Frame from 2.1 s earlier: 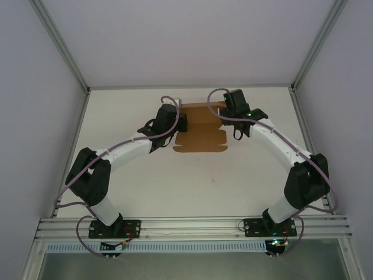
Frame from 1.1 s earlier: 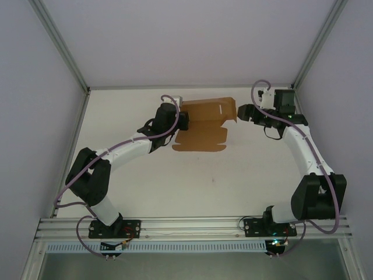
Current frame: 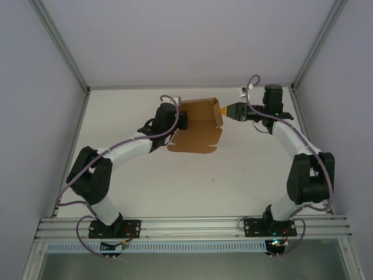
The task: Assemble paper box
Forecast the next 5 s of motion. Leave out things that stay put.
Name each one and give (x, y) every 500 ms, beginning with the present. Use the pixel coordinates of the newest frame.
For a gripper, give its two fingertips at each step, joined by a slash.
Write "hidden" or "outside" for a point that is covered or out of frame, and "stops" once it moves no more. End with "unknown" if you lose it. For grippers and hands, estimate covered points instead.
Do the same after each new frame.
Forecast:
brown cardboard box: (197, 124) (196, 126) (200, 126) (206, 127) (204, 126) (202, 126) (194, 139) (191, 154) (194, 162) stops
robot's left gripper: (185, 112)/(185, 112) (184, 112)/(184, 113) (184, 114)/(185, 114) (186, 119)/(187, 119) (185, 116)/(186, 116) (185, 114)/(186, 114) (185, 119)/(186, 120) (188, 145)/(189, 145) (190, 144)/(190, 146) (191, 128)/(195, 148) (141, 100)/(163, 107)
robot's right gripper: (220, 110)/(222, 110) (213, 115)/(218, 114) (213, 115)/(219, 114) (220, 115)/(221, 115) (221, 112)/(222, 112) (203, 111)/(222, 110) (225, 101)/(246, 104) (234, 112)/(255, 117) (234, 115)/(254, 120) (234, 116)/(254, 120) (214, 130)/(230, 123)

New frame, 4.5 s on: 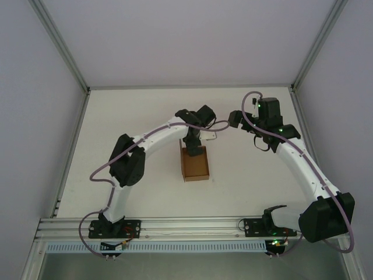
brown cardboard box: (194, 163) (194, 163) (194, 163) (187, 152) (190, 136) (192, 132) (192, 132) (192, 132) (193, 130) (191, 123) (192, 121)
robot's left gripper: (191, 128)/(195, 148) (142, 100)/(163, 107) (131, 124)/(152, 123) (131, 126)/(153, 125) (130, 125)/(151, 123) (154, 120)/(172, 126) (167, 110)/(178, 122) (172, 116)/(176, 123) (175, 119)/(175, 119) (174, 113)/(174, 113) (180, 110)/(180, 110)
robot's right gripper: (234, 116)/(254, 120) (215, 129)/(231, 123) (195, 148)/(200, 137) (196, 146)/(197, 144) (207, 139)/(210, 139) (204, 138)/(219, 138) (211, 116)/(224, 106) (210, 120)/(214, 114) (212, 119)/(212, 118) (207, 108)/(207, 108) (208, 106)/(208, 106)

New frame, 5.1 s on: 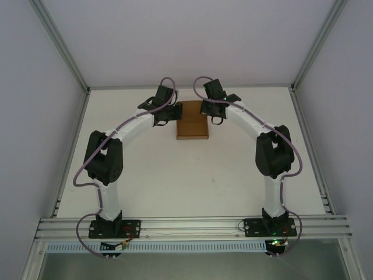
brown cardboard box: (192, 121) (195, 122) (195, 128) (189, 136) (184, 143) (184, 143) (186, 142) (187, 141) (187, 139) (188, 138) (191, 135)
robot's left gripper: (180, 111)/(180, 111) (182, 119)/(182, 119) (180, 124)/(186, 124) (164, 117)/(182, 115) (160, 137)/(172, 133) (167, 139)/(173, 136) (171, 136)/(174, 135) (171, 135)/(172, 134) (171, 134)/(172, 134) (173, 133)/(174, 133) (168, 119)/(185, 123)
robot's right gripper: (208, 107)/(208, 107) (211, 116)/(211, 116) (210, 122)/(211, 122) (207, 128)/(207, 128) (200, 136)/(201, 136) (200, 149)/(208, 145) (207, 151)/(227, 145) (205, 123)/(219, 127) (196, 132)/(206, 139) (194, 130)/(199, 135) (199, 126)/(203, 131)

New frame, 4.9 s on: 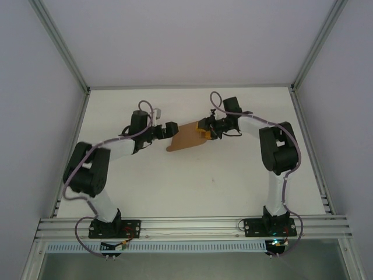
brown cardboard box: (188, 135) (204, 132) (206, 132) (202, 136) (198, 142) (195, 146) stops
robot's left gripper: (165, 127)/(179, 126) (186, 123)/(199, 140) (186, 124)/(194, 139) (189, 129)/(193, 138) (185, 138)/(188, 146) (183, 146)/(185, 153) stops
robot's right gripper: (196, 128)/(201, 133) (212, 123)/(215, 131) (212, 126)/(215, 135) (211, 121)/(217, 139) (234, 111)/(248, 122) (219, 118)/(232, 110) (210, 134)/(216, 127) (209, 135)/(213, 129) (209, 133)/(209, 132) stops

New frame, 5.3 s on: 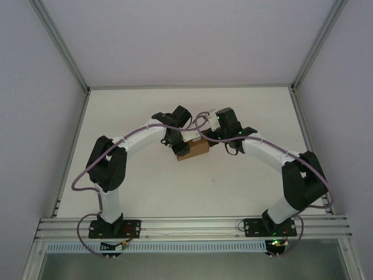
robot's right gripper: (206, 131)/(207, 131) (209, 133)/(212, 132) (209, 131)/(212, 129) (213, 132)/(218, 128) (212, 133)/(215, 130) (212, 132)/(213, 131) (212, 133)/(212, 133) (213, 128)/(213, 128) (212, 131)/(212, 131) stops

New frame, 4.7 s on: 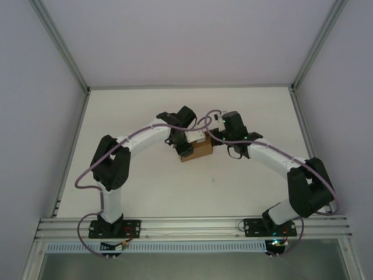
brown cardboard box: (196, 146) (198, 145) (197, 145) (197, 145) (196, 145) (195, 146) (194, 146) (192, 146) (192, 146) stops
robot's left gripper: (187, 146)/(189, 151) (188, 144)/(191, 150) (188, 145)/(190, 150) (188, 145)/(191, 151) (187, 143)/(191, 151) (188, 140)/(193, 151) (176, 134)/(185, 146) (173, 138)/(176, 141) (174, 139)/(174, 139) stops

